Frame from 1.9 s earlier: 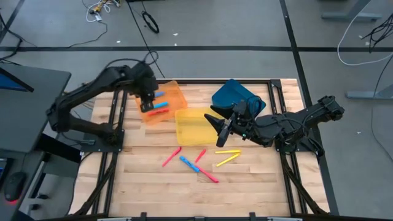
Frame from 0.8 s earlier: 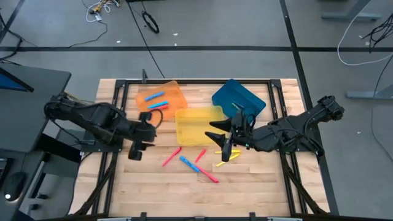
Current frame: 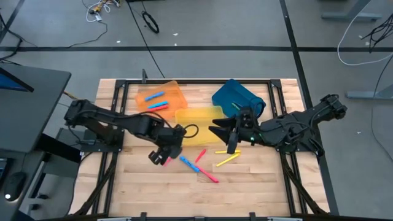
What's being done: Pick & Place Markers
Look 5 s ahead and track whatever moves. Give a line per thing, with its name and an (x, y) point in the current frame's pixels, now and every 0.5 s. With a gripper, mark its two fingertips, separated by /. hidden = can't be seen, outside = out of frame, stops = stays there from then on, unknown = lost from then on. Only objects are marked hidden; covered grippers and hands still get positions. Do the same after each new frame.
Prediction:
robot's left gripper: (179, 149)/(173, 154) (185, 155)/(179, 160) (187, 158)/(183, 164) (189, 160)/(185, 165) (191, 161)/(187, 166) (193, 162)/(189, 167) (189, 163)/(186, 167) (184, 160)/(182, 163) (178, 153)/(176, 157) (178, 145)/(177, 149) (176, 119)/(176, 122)
robot's right gripper: (209, 128)/(213, 121) (212, 126)/(215, 120) (215, 133)/(217, 125) stops

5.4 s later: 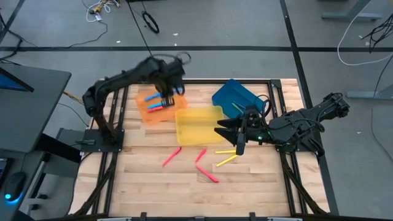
blue marker: (171, 91) (156, 76) (157, 88) (156, 95) (155, 100) stops
robot's left gripper: (169, 93)/(169, 96) (157, 76)/(158, 79) (156, 89)/(157, 91) (157, 97)/(158, 99) (155, 100)/(156, 103) (154, 100)/(156, 104) (152, 94)/(154, 99) (152, 106)/(152, 109) (157, 123)/(157, 124) (163, 135)/(163, 135) (164, 139)/(167, 143)
robot's right gripper: (215, 129)/(217, 123) (215, 127)/(218, 121) (215, 125)/(218, 119) (215, 125)/(218, 119) (214, 121)/(218, 116) (214, 121)/(218, 116) (214, 121)/(218, 116) (212, 115)/(216, 110) (211, 117)/(214, 109) (221, 122)/(223, 114) (221, 122)/(223, 114)

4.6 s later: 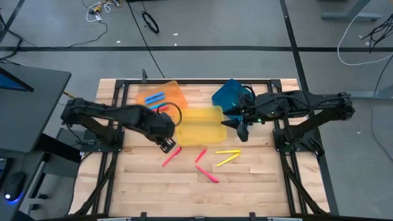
pink marker: (172, 157) (172, 157) (172, 157) (172, 157) (172, 157) (172, 157) (173, 150) (174, 140) (177, 128) (187, 120) (198, 117)
robot's left gripper: (163, 138)/(164, 138) (164, 139)/(169, 143) (167, 146)/(173, 153) (164, 154)/(170, 160) (165, 157)/(170, 163) (166, 163)/(167, 163) (165, 163)/(165, 164) (162, 145)/(162, 146) (167, 129)/(167, 130) (177, 121)/(177, 122) (188, 118)/(188, 119)

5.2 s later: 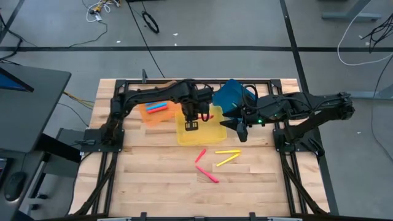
pink marker: (201, 118) (198, 124) stops
robot's left gripper: (193, 118)/(193, 119) (191, 125)/(191, 125) (192, 125)/(192, 126) (192, 123)/(192, 127) (188, 114)/(189, 116) (193, 109)/(194, 109) (192, 109)/(192, 109) (180, 113)/(180, 113) (178, 115)/(178, 115) stops
robot's right gripper: (220, 123)/(223, 115) (220, 123)/(223, 116) (220, 123)/(223, 116) (220, 123)/(223, 116) (224, 119)/(226, 111) (225, 119)/(228, 111) (227, 119)/(230, 112) (219, 130)/(222, 123) (228, 155)/(227, 146) (225, 165)/(222, 154) (226, 168)/(223, 160)

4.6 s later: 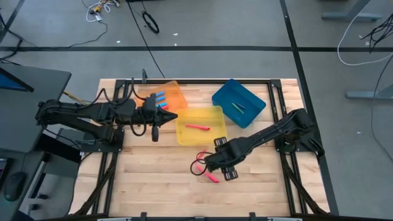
yellow marker: hidden hidden hidden hidden hidden hidden (211, 130) (214, 123) (217, 123) (217, 127) (217, 127)
robot's right gripper: (223, 166)/(220, 156) (226, 167)/(224, 160) (226, 166)/(224, 161) (224, 164)/(224, 164) (230, 163)/(230, 162) (230, 158)/(230, 157) (213, 136)/(213, 136) (211, 112)/(211, 112) (212, 119)/(212, 119) (216, 121)/(216, 121) (214, 121)/(215, 121)

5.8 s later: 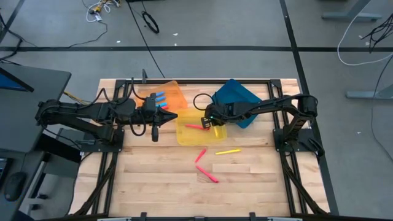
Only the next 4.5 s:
robot's right gripper: (212, 121)/(213, 121) (209, 122)/(215, 121) (209, 123)/(213, 121) (221, 136)/(222, 131) (230, 148)/(230, 141) (225, 157)/(224, 151) (221, 159)/(220, 153) (218, 156)/(217, 152) stops

